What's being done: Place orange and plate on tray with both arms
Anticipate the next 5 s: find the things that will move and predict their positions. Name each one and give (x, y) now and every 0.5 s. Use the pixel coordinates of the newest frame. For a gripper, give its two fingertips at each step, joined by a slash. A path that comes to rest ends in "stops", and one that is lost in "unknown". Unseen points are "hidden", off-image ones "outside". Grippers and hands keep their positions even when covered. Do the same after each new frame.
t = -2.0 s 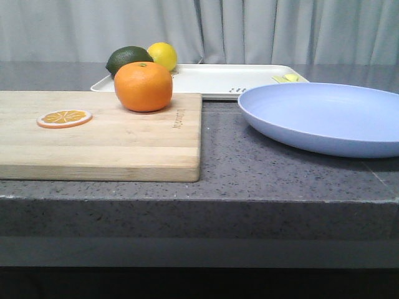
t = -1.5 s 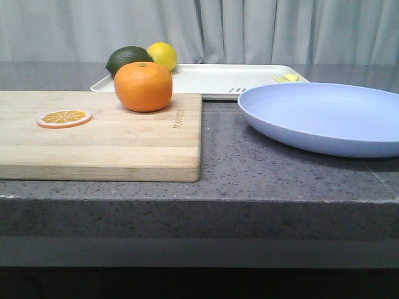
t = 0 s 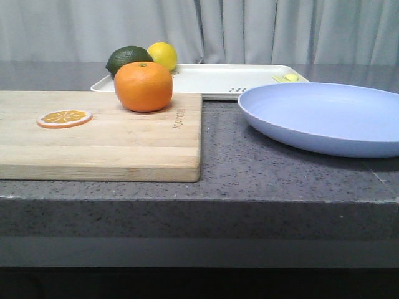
whole orange: (143, 87) (143, 87) (143, 87) (143, 87) (143, 87) (149, 83) (177, 65) (205, 48) (282, 64) (320, 93) (325, 100)
left gripper: outside outside outside outside (106, 46)/(169, 59) (125, 73)/(184, 90) (151, 57)/(213, 74) (177, 42)/(241, 59) (254, 58)/(320, 76) (293, 82)/(359, 100) outside

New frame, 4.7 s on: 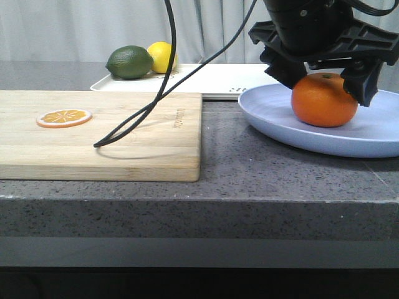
whole orange: (325, 100) (325, 100) (326, 100) (326, 100) (326, 100) (326, 100) (326, 100) (326, 100) (322, 100) (317, 99) (314, 100)
light blue plate: (337, 119) (337, 119) (337, 119) (337, 119) (337, 119) (337, 119) (337, 119) (337, 119) (333, 118) (328, 118) (325, 118)

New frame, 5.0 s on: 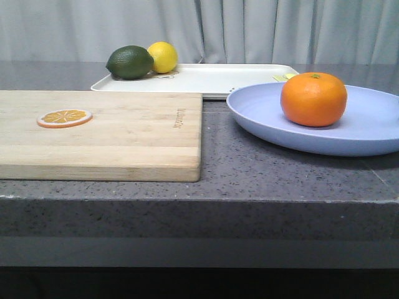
whole orange: (314, 100) (314, 100) (294, 77) (274, 55) (254, 32) (229, 49) (222, 57) (219, 59) (217, 65) stops
light blue plate: (325, 118) (325, 118) (304, 95) (283, 72) (262, 49) (234, 61) (226, 68) (224, 69) (222, 75) stops
right gripper: outside outside outside outside (328, 47)/(335, 56) (290, 61)/(296, 68) (279, 67)/(285, 73) (276, 69)/(282, 74) (266, 74)/(283, 85) (267, 26)/(292, 40) outside

